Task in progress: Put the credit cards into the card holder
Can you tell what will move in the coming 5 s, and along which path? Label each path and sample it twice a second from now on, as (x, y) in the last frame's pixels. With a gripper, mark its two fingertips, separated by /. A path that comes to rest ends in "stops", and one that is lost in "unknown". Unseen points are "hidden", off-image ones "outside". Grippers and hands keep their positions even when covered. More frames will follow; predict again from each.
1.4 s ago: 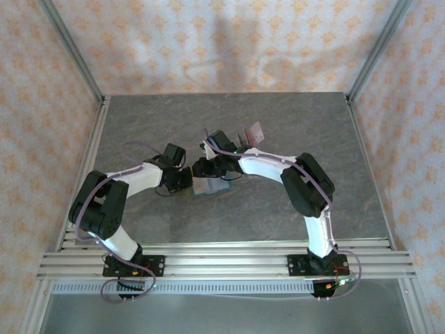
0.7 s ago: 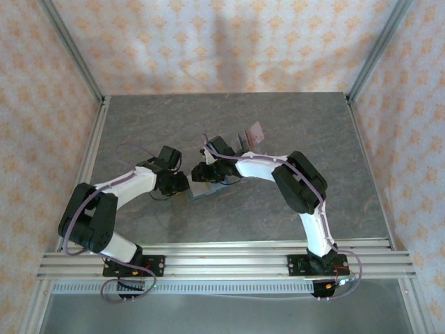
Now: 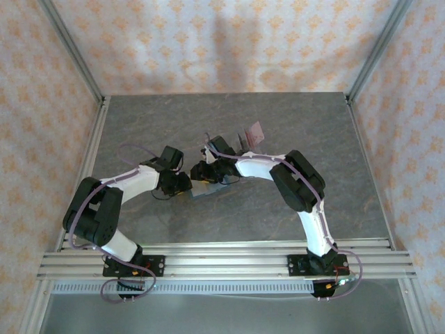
robot's left gripper: (183, 190)/(189, 187) (186, 188)/(190, 186) (186, 188)/(189, 186) (187, 188)/(190, 187) (190, 192)/(193, 191) (190, 192)/(193, 191) (190, 191)/(193, 190) (192, 189)/(195, 188) stops
robot's right gripper: (191, 179)/(199, 180) (192, 178)/(199, 180) (191, 178)/(198, 180) (191, 178)/(198, 180) (190, 178)/(197, 180) (187, 174)/(195, 176) (208, 140)/(218, 142) (244, 149)/(255, 148) (250, 159)/(256, 157) (255, 159)/(255, 159) (245, 143)/(245, 143)

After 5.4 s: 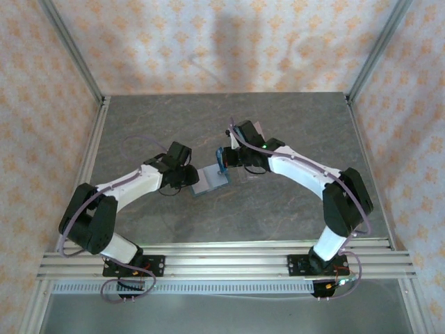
blue credit card: (221, 160) (209, 168) (205, 165) (205, 166) (206, 166) (207, 165) (206, 168) (206, 172) (206, 177) (205, 179) (203, 180)
robot's right gripper: (224, 158)/(224, 158) (213, 167)/(213, 167) (209, 164)/(209, 164) (209, 164)/(209, 164) (211, 165)/(211, 165) (211, 165)/(211, 165) (210, 166)/(210, 166) (209, 168)/(209, 168) (211, 177)/(211, 177) (211, 179)/(211, 179) (208, 179)/(208, 179)

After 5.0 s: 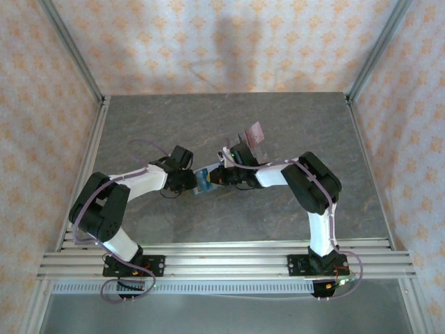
robot's left gripper: (188, 185)/(193, 184) (188, 185)/(192, 184) (186, 184)/(189, 182) (189, 178)/(189, 178) stops
robot's right gripper: (208, 179)/(208, 179) (204, 181)/(204, 181) (203, 181)/(203, 181) (206, 181)/(206, 181) (206, 181)/(206, 181) (204, 181)/(204, 181) (203, 181)/(203, 181) (202, 181)/(202, 181) (202, 182)/(202, 182) (201, 181)/(205, 181) (208, 167)/(213, 166)

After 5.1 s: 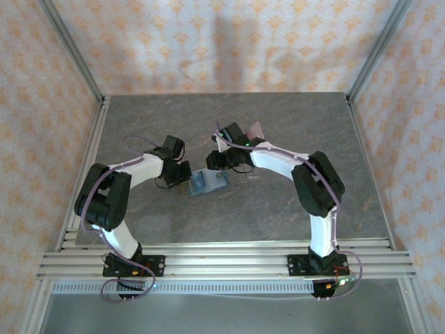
robot's right gripper: (208, 165)/(213, 165) (211, 174)/(215, 173) (212, 174)/(216, 172) (212, 172)/(217, 170) (212, 173)/(217, 171) (212, 173)/(212, 173) (212, 173)/(212, 173) (207, 175)/(207, 175) (204, 175)/(205, 175) (200, 175)/(204, 175) (205, 172)/(212, 172)

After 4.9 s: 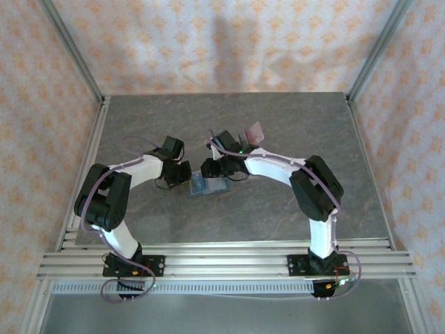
robot's left gripper: (188, 179)/(188, 179) (188, 179)/(188, 179) (188, 179)/(188, 179) (188, 179)/(188, 179) (188, 179)/(188, 179) (188, 179)/(188, 179) (188, 179)/(188, 179) (187, 180)/(188, 179) (178, 183)/(183, 180) stops
robot's right gripper: (204, 173)/(210, 173) (213, 177)/(222, 176) (214, 180)/(222, 179) (215, 182)/(223, 182) (213, 183)/(220, 182) (208, 180)/(215, 180) (194, 178)/(201, 178) (190, 180)/(198, 181) (187, 180)/(194, 181) (200, 172)/(206, 173) (202, 181)/(202, 181)

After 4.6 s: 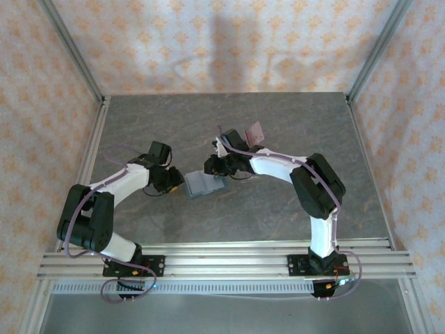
pale pink credit card: (256, 134) (256, 134) (256, 134) (256, 134) (255, 134) (254, 134) (254, 134) (247, 135) (227, 143) (206, 167) (205, 166)
robot's left gripper: (176, 186)/(181, 183) (176, 187)/(183, 183) (184, 186)/(191, 183) (186, 185)/(191, 183) (187, 184)/(192, 182) stops
robot's right gripper: (205, 171)/(208, 171) (201, 183)/(201, 183) (199, 184)/(202, 183) (238, 137)/(245, 138) (258, 125)/(267, 127) (257, 131)/(259, 131) (256, 131)/(256, 131) (257, 129)/(257, 129) (223, 145)/(223, 145) (208, 165)/(208, 165) (207, 163)/(207, 163)

